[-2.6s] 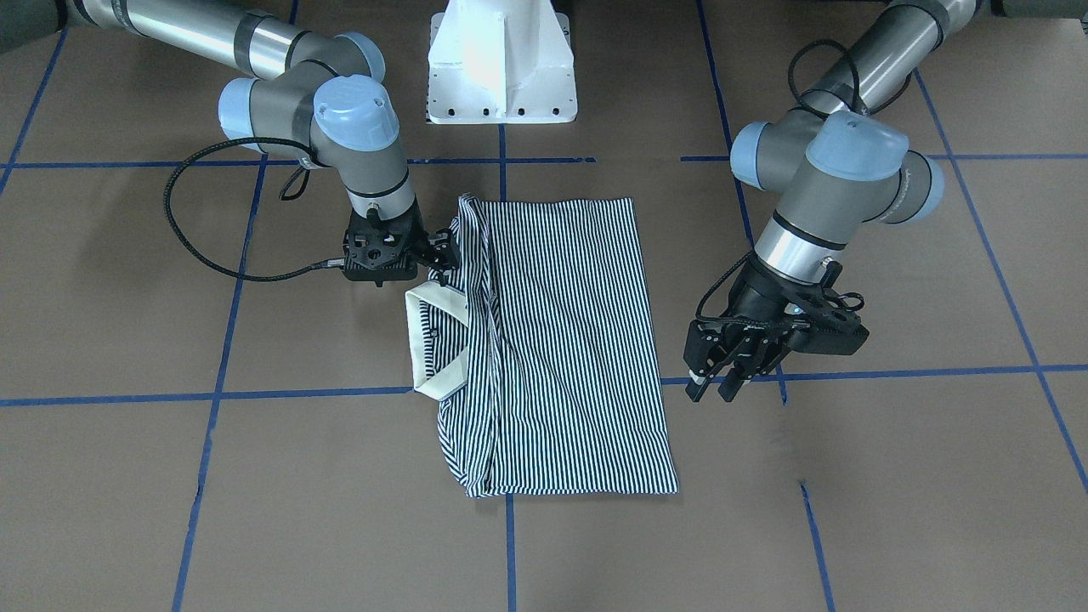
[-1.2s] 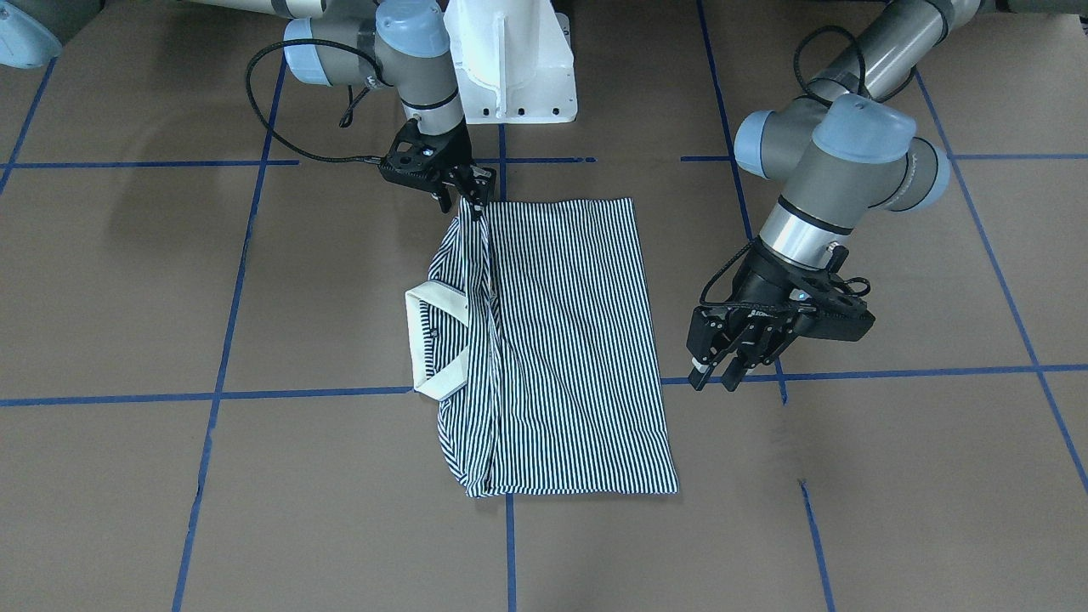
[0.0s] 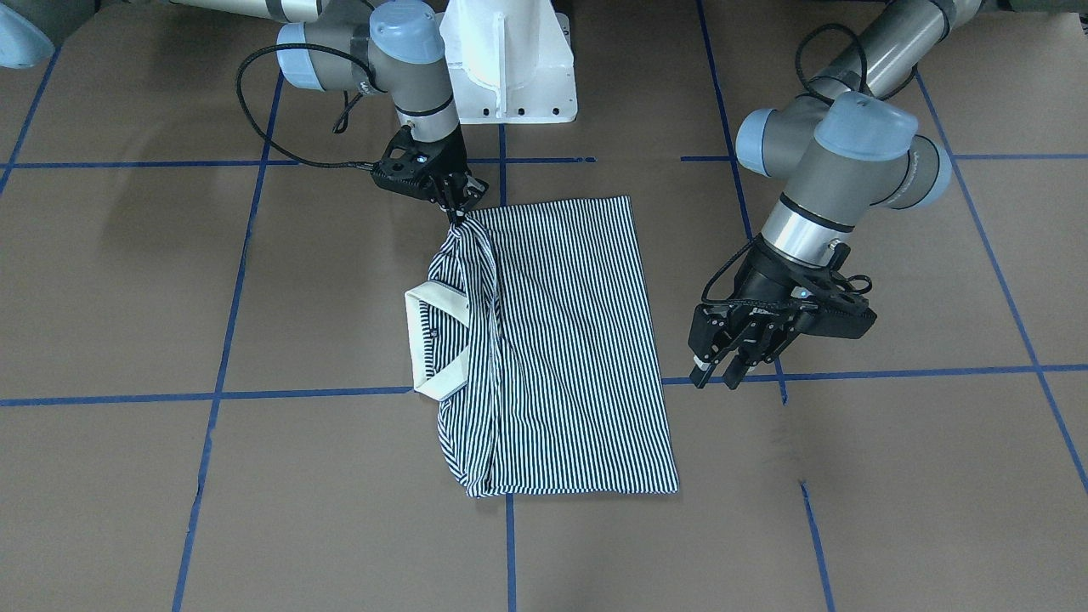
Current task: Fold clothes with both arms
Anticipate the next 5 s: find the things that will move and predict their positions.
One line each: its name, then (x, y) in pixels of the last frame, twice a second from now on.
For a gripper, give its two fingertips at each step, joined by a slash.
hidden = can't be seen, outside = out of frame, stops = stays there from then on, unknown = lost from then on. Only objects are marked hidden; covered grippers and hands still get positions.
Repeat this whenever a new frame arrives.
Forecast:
striped shirt with white collar: (547, 348) (546, 346) (545, 344) (544, 341) (542, 338) (542, 338) (542, 338) (542, 336) (541, 331) (539, 326) (534, 319)
robot's left gripper: (726, 386)/(695, 385) (725, 385)/(695, 384) (719, 348)/(692, 348) (644, 232)/(622, 233) (625, 198)/(600, 203) (627, 192)/(602, 198) (626, 191)/(604, 197) (623, 192)/(605, 196) (618, 192)/(607, 195) (609, 186)/(608, 187) (601, 141)/(600, 141)
robot's right gripper: (460, 224)/(458, 224) (460, 217)/(459, 216) (460, 207)/(458, 206) (455, 195)/(453, 194) (454, 194)/(452, 194) (454, 194)/(453, 193) (454, 193)/(452, 193) (451, 193)/(450, 193) (450, 192)/(449, 191) (450, 191)/(448, 191) (438, 152)/(437, 152)

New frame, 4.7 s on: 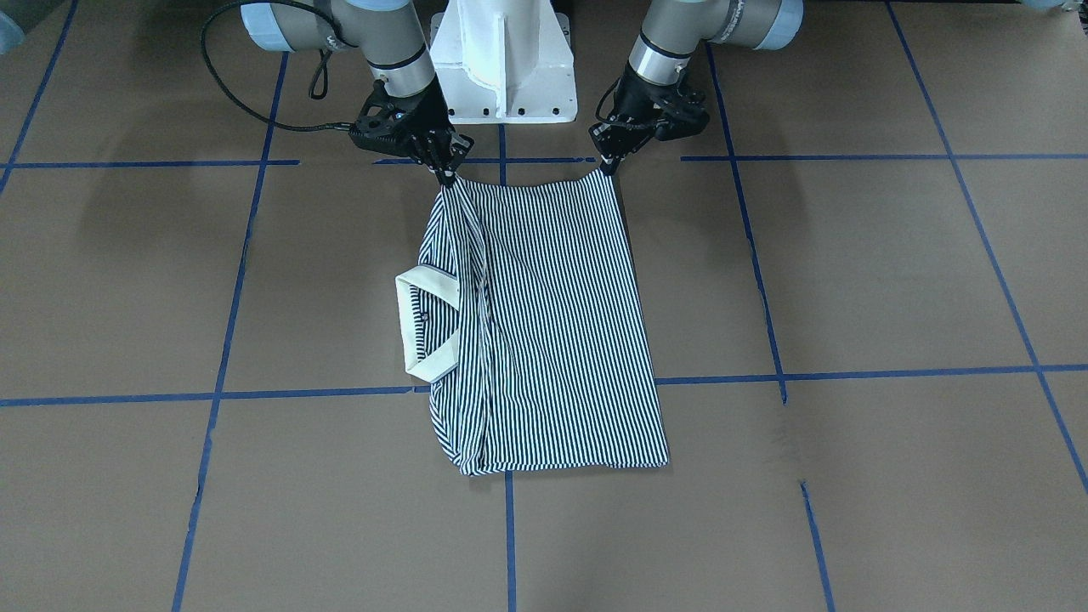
striped shirt with white collar: (539, 325) (532, 317) (526, 312) (532, 343) (531, 356) (530, 369) (529, 379) stops
robot's left gripper: (606, 175)/(605, 175) (596, 136)/(595, 137) (616, 230)/(615, 230) (650, 340)/(649, 340) (686, 442)/(672, 446) (670, 435)/(643, 440) (585, 369)/(585, 369) (587, 407)/(586, 407) (640, 478)/(640, 478) (735, 501)/(735, 501) (970, 470)/(969, 469)
robot's right gripper: (450, 187)/(449, 187) (435, 146)/(434, 145) (446, 231)/(445, 230) (467, 351)/(465, 351) (464, 461)/(453, 455) (454, 503)/(402, 474) (441, 479)/(383, 449) (425, 463)/(369, 435) (417, 455)/(362, 428) (329, 458)/(275, 433) (94, 465)/(31, 453)

